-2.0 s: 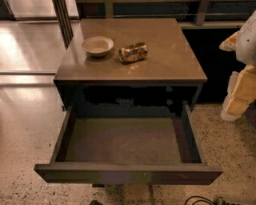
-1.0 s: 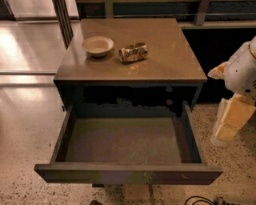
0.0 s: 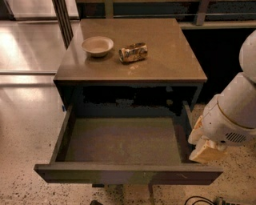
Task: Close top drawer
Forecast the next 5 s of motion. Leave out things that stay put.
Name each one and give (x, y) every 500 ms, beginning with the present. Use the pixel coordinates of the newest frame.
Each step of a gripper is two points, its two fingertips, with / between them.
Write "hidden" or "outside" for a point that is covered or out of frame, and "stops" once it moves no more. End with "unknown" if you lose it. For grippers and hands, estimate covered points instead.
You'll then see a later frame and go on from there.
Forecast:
robot gripper: (189, 141)/(190, 159) (188, 150)/(189, 153) (184, 156)/(184, 160) (167, 172)/(167, 177) (156, 181)/(157, 185) (149, 186)/(149, 190) (142, 190)/(142, 195) (138, 189)/(138, 192) (134, 187)/(134, 190) (132, 184)/(132, 188) (130, 180)/(130, 183)

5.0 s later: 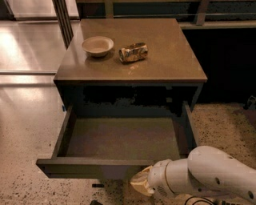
grey top drawer: (128, 141) (128, 138) (128, 137) (129, 128) (129, 128) (129, 125) (129, 121) (129, 118) (129, 116) (129, 115) (130, 110)
robot gripper: (130, 180)/(130, 183) (129, 174)/(129, 177) (128, 169)/(128, 171) (128, 159)/(128, 161) (128, 157)/(128, 160) (127, 150)/(127, 152) (126, 141)/(126, 143) (126, 137)/(126, 139) (127, 133)/(127, 135) (128, 129)/(128, 131) (130, 118)/(130, 120)

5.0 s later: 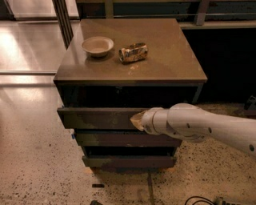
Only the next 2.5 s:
grey top drawer: (130, 110) (130, 110) (130, 108) (130, 105) stops
robot gripper: (130, 118)/(130, 120) (130, 117)/(130, 119) (131, 112)/(131, 114) (133, 107)/(133, 109) (133, 105)/(133, 107) (134, 103)/(134, 105)

